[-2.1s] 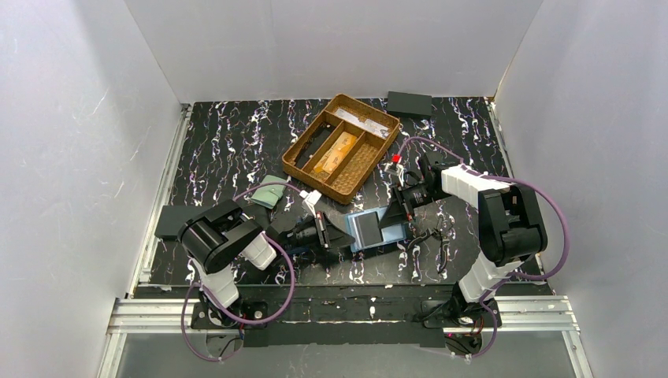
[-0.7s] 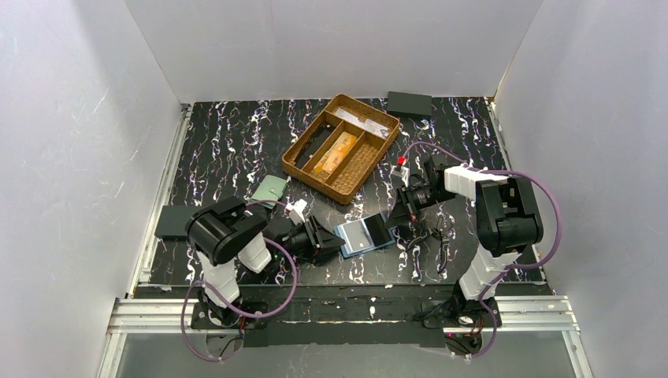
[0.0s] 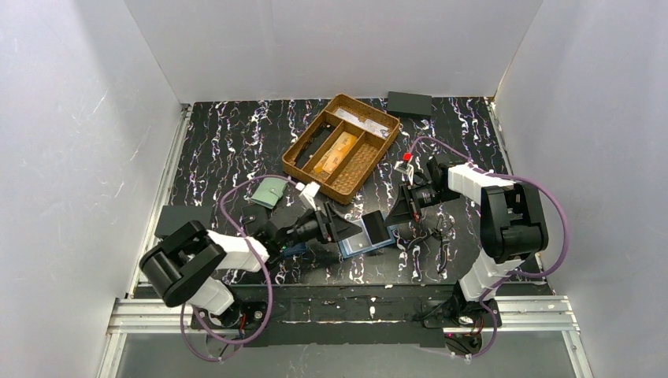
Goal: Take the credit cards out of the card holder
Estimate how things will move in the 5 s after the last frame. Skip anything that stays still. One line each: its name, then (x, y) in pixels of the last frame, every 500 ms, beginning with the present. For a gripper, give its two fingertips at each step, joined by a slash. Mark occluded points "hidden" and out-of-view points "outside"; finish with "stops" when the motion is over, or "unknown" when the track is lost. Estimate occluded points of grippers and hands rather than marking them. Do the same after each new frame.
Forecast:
black credit card: (375, 227) (375, 226) (368, 227) (357, 230) (361, 228) (372, 229) (380, 231) (381, 230) (382, 230) (386, 227) (391, 227)
robot's left gripper: (351, 229)/(361, 229) (370, 231)/(373, 230) (372, 233)/(372, 233) (360, 241)/(360, 242) (355, 226)/(355, 227) (372, 227)/(372, 228) (376, 230)/(376, 231) (373, 232)/(373, 233) (372, 231)/(372, 231) (367, 226)/(377, 245) (335, 218)/(362, 239)
robot's right gripper: (383, 223)/(383, 223) (383, 222)/(383, 222) (385, 224)/(384, 220) (396, 220)/(393, 206) (397, 210)/(395, 202) (378, 220)/(380, 220) (376, 213)/(376, 213) (375, 213)/(375, 215) (372, 220)/(372, 221) (377, 212)/(377, 212) (394, 201)/(394, 201)

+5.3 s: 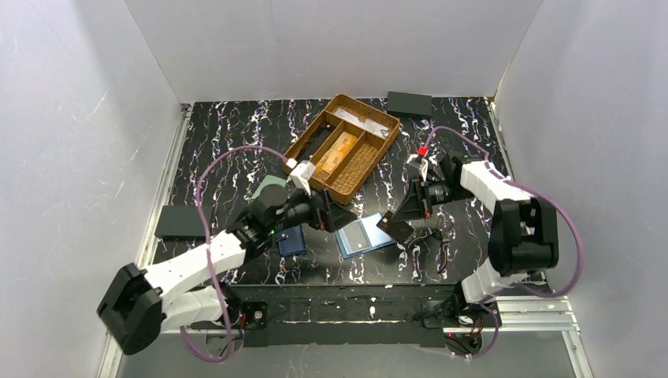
black credit card: (395, 227) (389, 234) (388, 232) (386, 233) (369, 230) (333, 182) (309, 131) (312, 130) (316, 138) (315, 142) (313, 145)
robot's left gripper: (339, 210)/(357, 216) (371, 231)/(381, 241) (368, 227)/(377, 236) (376, 228)/(377, 229) (363, 233)/(364, 233) (300, 162)/(300, 162) (307, 117)/(308, 117) (310, 128)/(311, 128) (310, 140)/(315, 134) (295, 149)/(313, 127) (275, 186)/(295, 168)
robot's right gripper: (390, 218)/(390, 218) (382, 220)/(382, 220) (381, 222)/(381, 222) (380, 224)/(380, 224) (381, 230)/(385, 216) (408, 207)/(419, 198) (412, 208)/(424, 200) (414, 208)/(426, 200) (415, 207)/(427, 199) (416, 206)/(428, 199) (426, 208)/(437, 200)

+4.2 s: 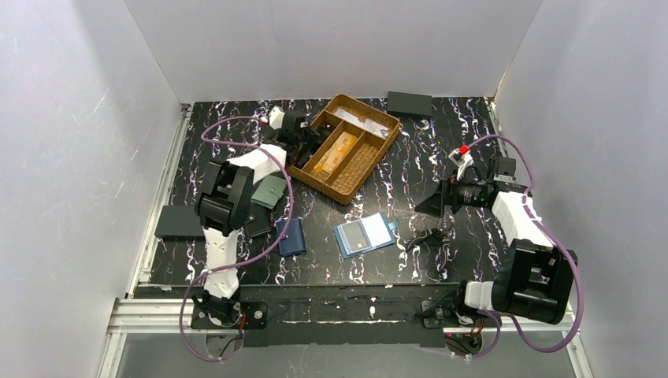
robot's left gripper: (310, 140)/(315, 134) (295, 149)/(313, 127) (275, 186)/(295, 168) (283, 209)/(300, 196) (272, 231)/(294, 216) (253, 223)/(278, 210) (239, 211)/(268, 202) (248, 208)/(275, 202) (253, 201)/(278, 196) (257, 196)/(283, 195) (261, 192)/(285, 195)
robot's right gripper: (415, 207)/(427, 199) (416, 206)/(428, 199) (426, 208)/(437, 200) (432, 206)/(446, 197) (441, 195)/(460, 189) (452, 172)/(474, 170) (457, 151)/(481, 148) (468, 141)/(495, 144) (472, 135)/(500, 138) stops

